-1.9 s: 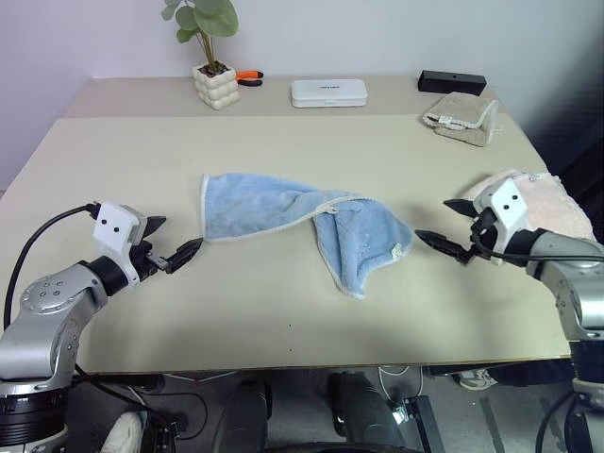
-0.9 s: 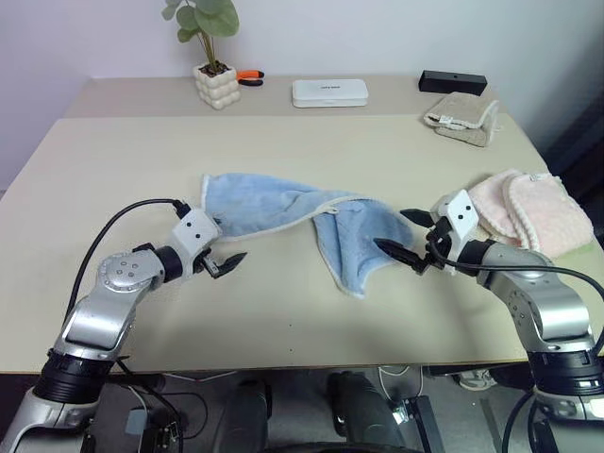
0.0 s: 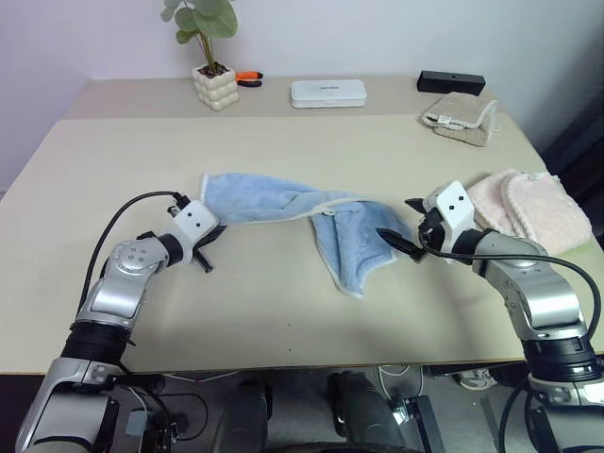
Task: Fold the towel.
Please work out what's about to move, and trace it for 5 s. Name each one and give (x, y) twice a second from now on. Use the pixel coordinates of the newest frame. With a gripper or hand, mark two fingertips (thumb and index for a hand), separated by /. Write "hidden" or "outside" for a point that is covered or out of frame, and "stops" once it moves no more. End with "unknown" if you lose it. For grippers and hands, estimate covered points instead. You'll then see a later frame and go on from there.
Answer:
light blue towel: (312, 222) (309, 223) (323, 209) (290, 141) (280, 214) (283, 236) (282, 231) stops
left gripper: (224, 223)/(227, 226) (216, 230)/(220, 234) (206, 189)/(210, 193) (158, 132)/(161, 137) (148, 244)/(151, 248) (157, 247)/(162, 250) (168, 227)/(173, 229) (148, 205)/(171, 211) (137, 220)/(166, 224) (239, 237)/(261, 259) (287, 248)/(306, 277)
right gripper: (404, 201)/(376, 228) (412, 216)/(389, 228) (420, 182)/(414, 187) (424, 105)/(421, 110) (416, 214)/(412, 222) (406, 220)/(402, 227) (393, 201)/(389, 206) (404, 184)/(388, 204) (422, 203)/(396, 224) (391, 246)/(384, 251) (394, 229)/(392, 221)

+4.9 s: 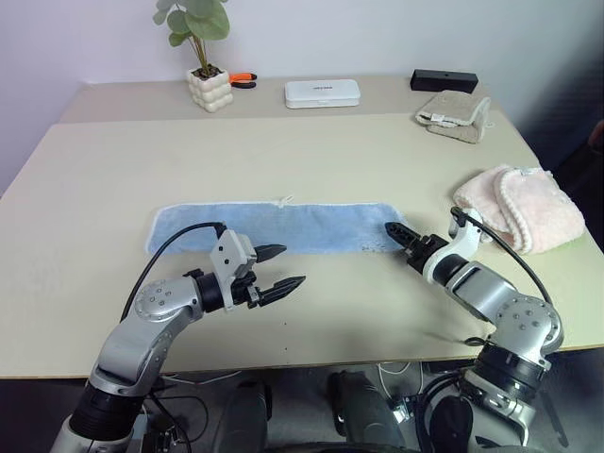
light blue towel: (280, 228) (298, 226) (299, 231) (299, 233) (297, 234) (295, 235) (297, 235) (281, 232) (213, 226) (228, 230) (243, 233)
left gripper: (288, 247)/(307, 277) (284, 250)/(304, 278) (289, 252)/(309, 280) (290, 256)/(310, 283) (280, 259)/(301, 283) (247, 263)/(274, 272) (221, 254)/(241, 247) (198, 223)/(202, 216) (124, 202)/(128, 197) (176, 224)/(189, 229) (227, 246)/(250, 261)
right gripper: (387, 230)/(385, 223) (424, 223)/(421, 216) (363, 229)/(358, 229) (332, 227)/(322, 238) (339, 225)/(327, 239) (335, 212)/(324, 229) (322, 195)/(305, 236) (310, 225)/(296, 272) (316, 227)/(301, 272) (318, 226)/(303, 267) (320, 226)/(305, 262)
human hand: (590, 142)/(595, 148) (584, 136)/(590, 143) (585, 136)/(590, 143) (584, 135)/(590, 142) (587, 129)/(592, 137) (591, 126)/(596, 134) (591, 133)/(596, 141) stops

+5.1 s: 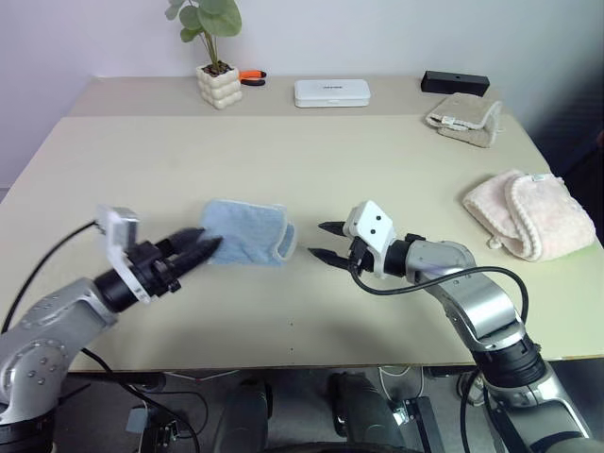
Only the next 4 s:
light blue towel: (246, 233) (243, 237) (239, 238) (236, 239) (234, 235) (356, 168) (435, 200) (438, 205) (438, 205)
left gripper: (205, 228)/(224, 237) (216, 227)/(223, 229) (196, 234)/(202, 236) (195, 241)/(200, 244) (199, 244)/(205, 247) (231, 237)/(236, 241) (262, 236)/(267, 240) (247, 232)/(252, 236) (199, 221)/(205, 224)
right gripper: (317, 225)/(307, 248) (270, 229)/(265, 233) (291, 223)/(272, 241) (266, 239)/(258, 240) (260, 235)/(257, 230) (377, 172)/(375, 165) (451, 222)/(452, 214) (452, 204)/(448, 203) (419, 169)/(389, 198)
human hand: (598, 141)/(602, 146) (595, 135)/(599, 143) (592, 137)/(598, 144) (581, 133)/(587, 140) (579, 130)/(584, 137) (590, 134)/(595, 141) (575, 126)/(581, 133) (581, 126)/(586, 134) (582, 128)/(588, 136)

